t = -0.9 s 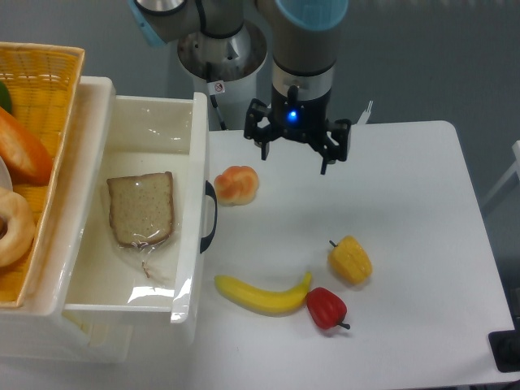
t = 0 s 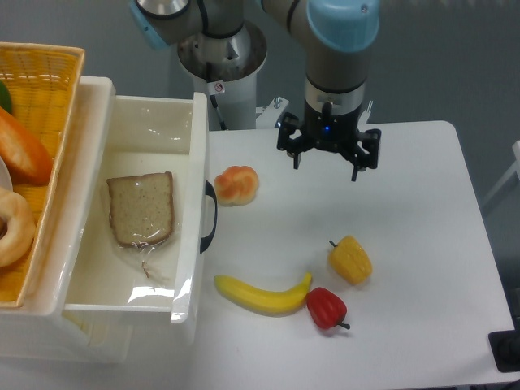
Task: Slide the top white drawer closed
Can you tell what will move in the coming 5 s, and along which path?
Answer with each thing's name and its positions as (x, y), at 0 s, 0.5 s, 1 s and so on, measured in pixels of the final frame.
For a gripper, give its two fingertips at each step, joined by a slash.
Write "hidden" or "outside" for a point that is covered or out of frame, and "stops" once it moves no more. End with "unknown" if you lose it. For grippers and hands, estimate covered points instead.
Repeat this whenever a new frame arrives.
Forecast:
white drawer with black handle: (140, 211) (140, 211) (140, 211) (140, 211) (140, 211) (140, 211) (140, 211) (140, 211) (139, 211) (136, 211) (126, 211)
bread slice in plastic wrap: (141, 210) (141, 210) (141, 210) (141, 210) (141, 210) (141, 210) (141, 210) (141, 210) (141, 210) (138, 210) (129, 210)
gripper: (350, 177)/(297, 165) (374, 170)/(321, 169) (370, 177)/(319, 179) (355, 193)/(307, 197) (328, 215)/(281, 214) (307, 231)/(262, 228) (288, 240)/(244, 235) (280, 243)/(236, 237) (271, 244)/(227, 238) (265, 245)/(221, 238) (259, 245)/(214, 237)

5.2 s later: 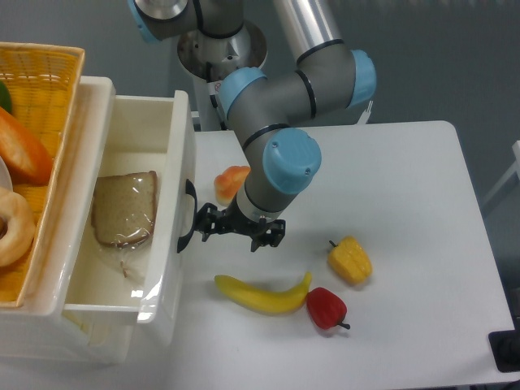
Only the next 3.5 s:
white drawer with black handle: (121, 211) (99, 211) (86, 211) (76, 211) (66, 211) stops
bread slice in plastic wrap: (124, 210) (102, 209) hidden hidden hidden hidden hidden hidden
gripper: (252, 246)/(207, 237) (229, 250)/(183, 238) (215, 251)/(168, 237) (204, 251)/(158, 236) (196, 250)/(150, 234) (195, 251)/(149, 235) (269, 246)/(221, 233) (338, 228)/(291, 211)

